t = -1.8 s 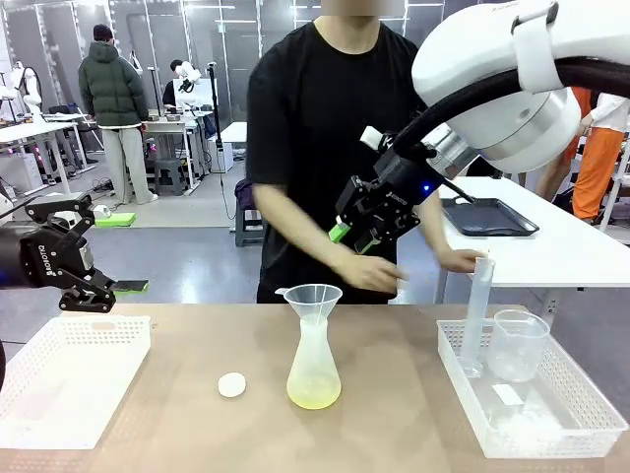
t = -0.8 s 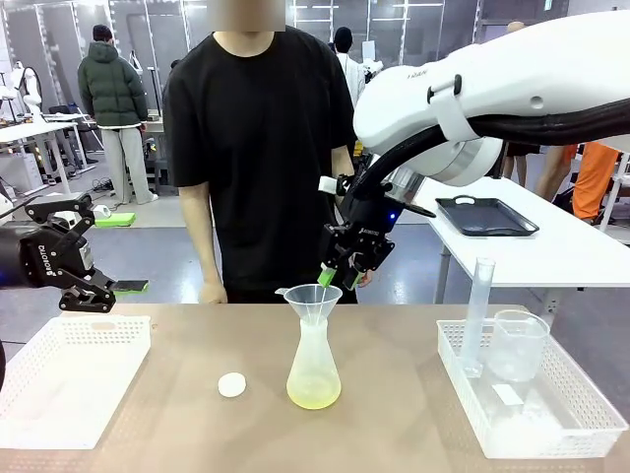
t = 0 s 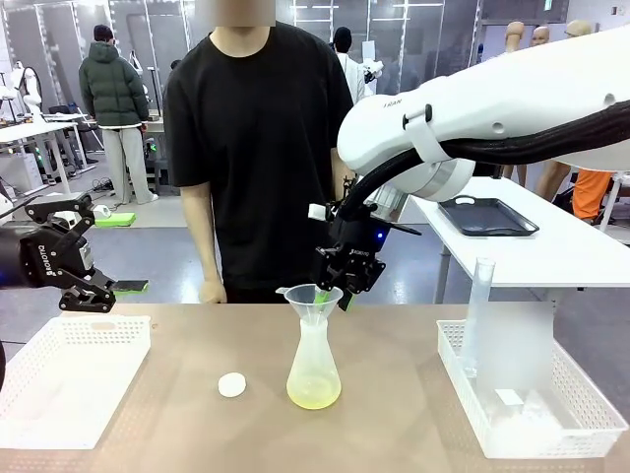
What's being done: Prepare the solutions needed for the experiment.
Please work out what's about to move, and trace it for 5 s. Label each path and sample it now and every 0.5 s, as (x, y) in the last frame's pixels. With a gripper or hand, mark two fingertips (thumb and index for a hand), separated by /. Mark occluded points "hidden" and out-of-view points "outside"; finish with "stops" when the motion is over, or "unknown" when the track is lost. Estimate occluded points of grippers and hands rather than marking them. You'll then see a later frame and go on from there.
clear plastic funnel: (312, 306) (312, 306) (312, 305) (312, 305) (312, 293) (316, 265) (316, 246) (377, 238) (444, 255) (453, 260) (545, 303)
hand on the left: (224, 303)/(217, 309) (237, 304)/(228, 310) (245, 302)/(237, 309) (248, 303)/(240, 309) (248, 303)/(240, 309) (248, 303)/(240, 309) (248, 303)/(240, 309) (248, 303)/(240, 309) (254, 301)/(244, 310) (283, 293)/(265, 313) (311, 296)/(301, 322)
hand on the right: (353, 281)/(355, 289) (362, 288)/(363, 296) (365, 292)/(367, 300) (367, 294)/(369, 302) (367, 294)/(369, 302) (366, 294)/(368, 302) (366, 294)/(367, 302) (365, 294)/(366, 302) (366, 293)/(368, 300) (370, 290)/(371, 298) (373, 285)/(373, 292)
robot's right gripper: (342, 309)/(319, 307) (337, 313)/(319, 311) (330, 308)/(328, 308) (330, 308)/(330, 308) (330, 295)/(330, 295) (333, 268)/(333, 268) (335, 249)/(335, 249) (396, 242)/(396, 242) (465, 261)/(465, 261) (458, 259)/(458, 259) (577, 299)/(577, 299)

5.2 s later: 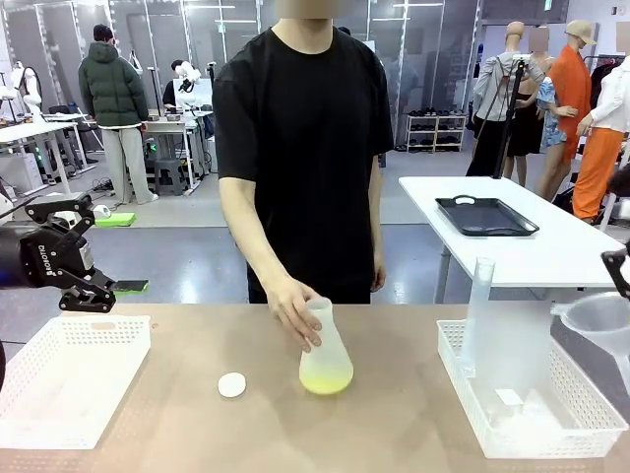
clear plastic funnel: (604, 330) (575, 355) (553, 367) (530, 375) (527, 371) (524, 349) (506, 327) (497, 336) (498, 340) (497, 356) (495, 365)
conical flask with yellow liquid: (324, 350) (314, 338) (301, 356) (301, 357) (301, 357) (302, 349) (302, 339) (307, 339) (305, 342) (290, 356) (283, 363)
white screw cap: (232, 384) (232, 384) (232, 384) (245, 357) (282, 324) (300, 306) (298, 295) (303, 294) (299, 299) (288, 313) (282, 320)
white perforated basket: (526, 390) (526, 390) (526, 390) (513, 373) (503, 359) stops
clear graduated cylinder: (477, 318) (477, 318) (477, 318) (470, 310) (464, 302) stops
clear plastic beaker: (517, 345) (517, 345) (517, 345) (509, 336) (502, 328) stops
hand on the left: (322, 300)/(320, 327) (314, 286)/(313, 315) (303, 305)/(299, 335) (272, 326)/(252, 351) (287, 313)/(276, 330) (301, 294)/(294, 308) (305, 283)/(294, 292) (300, 290)/(305, 293) (295, 294)/(306, 298) (286, 306)/(295, 315) (284, 293)/(287, 303)
hand on the right: (374, 283)/(373, 290) (382, 289)/(383, 297) (386, 291)/(387, 299) (341, 298)/(352, 315) (307, 306)/(315, 335) (307, 299)/(306, 331) (309, 287)/(305, 318) (312, 286)/(310, 318) (310, 290)/(306, 321) (341, 276)/(342, 292) (369, 277)/(372, 286)
robot's right gripper: outside (593, 355)/(593, 355) (569, 362)/(569, 362) (555, 365)/(555, 364) (534, 368)/(534, 368) (565, 330)/(565, 329) (526, 318)/(525, 318) (513, 328)/(512, 328) (517, 336)/(516, 335) (523, 333)/(503, 320) (525, 330)/(500, 313)

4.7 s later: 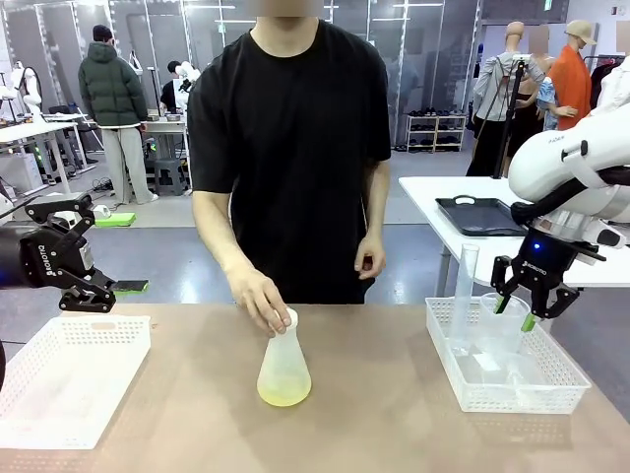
clear plastic funnel: (497, 364) (494, 366) (490, 367) (487, 368) (487, 368) (487, 368) (487, 368) (487, 368) (487, 368) (489, 364) (482, 330)
white perforated basket: (502, 357) (502, 357) (502, 357) (502, 357) (502, 357) (502, 357) (502, 357) (502, 357) (502, 357) (503, 354) (491, 320)
clear graduated cylinder: (464, 301) (464, 301) (464, 301) (464, 301) (464, 301) (464, 301) (464, 301) (464, 301) (464, 301) (464, 297) (456, 268)
clear plastic beaker: (501, 326) (501, 326) (501, 326) (501, 326) (501, 326) (501, 326) (501, 326) (501, 326) (501, 326) (501, 323) (491, 293)
hand on the left: (282, 311)/(289, 323) (285, 280)/(286, 290) (259, 286)/(254, 292) (245, 299)/(237, 303) (249, 299)/(240, 303) (253, 299)/(244, 304) (263, 299)/(255, 304) (335, 280)/(330, 290) (445, 326)/(451, 348) (519, 366)/(527, 389) (510, 336)/(506, 349)
hand on the right: (357, 268)/(361, 277) (376, 284)/(380, 292) (375, 283)/(377, 290) (370, 274)/(372, 281) (370, 272)/(374, 280) (371, 273)/(374, 281) (370, 276)/(372, 283) (393, 275)/(395, 283) (425, 279)/(431, 290) (446, 283)/(456, 293) (444, 261)/(454, 270)
robot's left gripper: (132, 223)/(146, 284) (132, 223)/(146, 284) (132, 223)/(146, 284) (132, 223)/(146, 284) (132, 223)/(146, 284) (132, 223)/(146, 284) (132, 223)/(146, 285) (132, 223)/(146, 284) (132, 223)/(146, 284) (149, 242)/(159, 276) (167, 258)/(169, 270)
robot's right gripper: (524, 330)/(500, 314) (525, 331)/(500, 314) (525, 331)/(500, 315) (525, 331)/(500, 315) (525, 331)/(500, 315) (515, 288)/(491, 268) (496, 255)/(481, 223) (504, 258)/(494, 222) stops

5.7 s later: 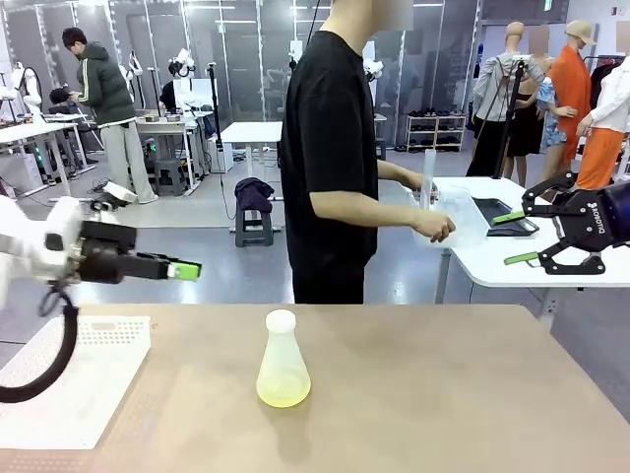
clear plastic funnel: (448, 227) (461, 208) (479, 207) (484, 211) stops
white perforated basket: (446, 218) (456, 201) (477, 201) (485, 205) stops
clear graduated cylinder: (426, 189) (438, 177) (459, 181) (468, 186) stops
clear plastic beaker: (452, 205) (460, 190) (480, 193) (487, 198) stops
hand on the left: (454, 226)/(446, 236) (468, 205)/(461, 215) (492, 204)/(487, 214) (500, 220)/(499, 231) (498, 243)/(507, 255) (493, 250)/(503, 261) (493, 250)/(503, 261) (494, 250)/(504, 261) (500, 249)/(506, 261) stops
hand on the right: (429, 184)/(435, 197) (428, 173)/(433, 183) (449, 177)/(454, 185) (459, 180)/(463, 188) outside (411, 199)/(414, 203) outside outside outside outside outside
robot's left gripper: (200, 277)/(204, 269) (221, 301)/(225, 286) (223, 304)/(227, 287) (244, 342)/(252, 312) (244, 349)/(252, 318) (249, 350)/(257, 320) (257, 348)/(265, 321) (272, 349)/(281, 321) (288, 351)/(297, 324) (297, 352)/(307, 327) (303, 349)/(310, 330)

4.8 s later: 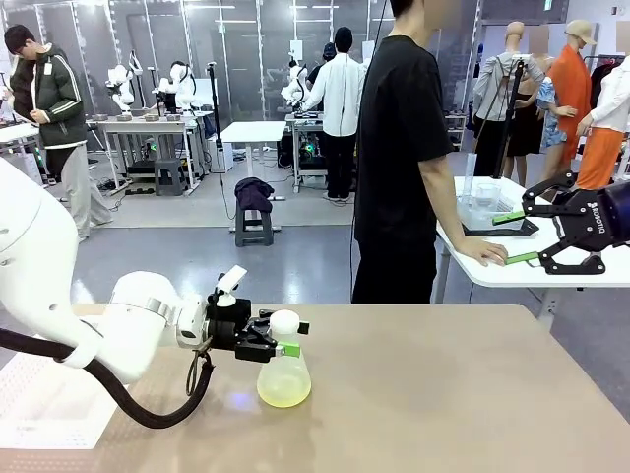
conical flask with yellow liquid: (285, 365) (280, 364) (276, 363) (260, 359) (196, 340) (132, 321) (84, 322) (83, 344) (81, 353) (81, 359) (84, 362)
white screw cap: (285, 321) (280, 320) (275, 318) (257, 313) (190, 294) (123, 275) (72, 275) (71, 297) (72, 307) (73, 312) (76, 316)
robot's left gripper: (301, 351)/(310, 329) (302, 347)/(307, 332) (301, 339)/(303, 333) (293, 330)/(295, 323) (249, 285)/(251, 279) (159, 268)/(160, 261) (105, 287)/(105, 281) (107, 306)/(107, 300) (107, 314)/(106, 309) (107, 322)/(106, 316) (109, 328)/(106, 318)

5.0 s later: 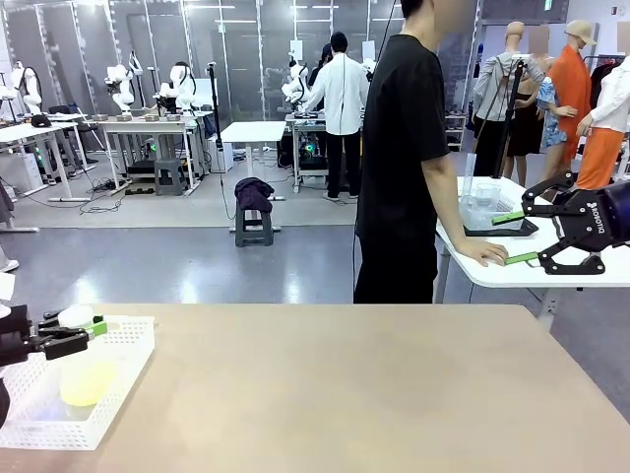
robot's left gripper: (109, 328)/(106, 318) (104, 338)/(99, 320) (87, 346)/(80, 322) (59, 322)/(50, 297) (40, 294)/(30, 269) (42, 298)/(32, 274) (38, 283)/(32, 264) (8, 242)/(18, 241) (8, 242)/(18, 241) (3, 240)/(18, 242) (26, 237)/(49, 232)

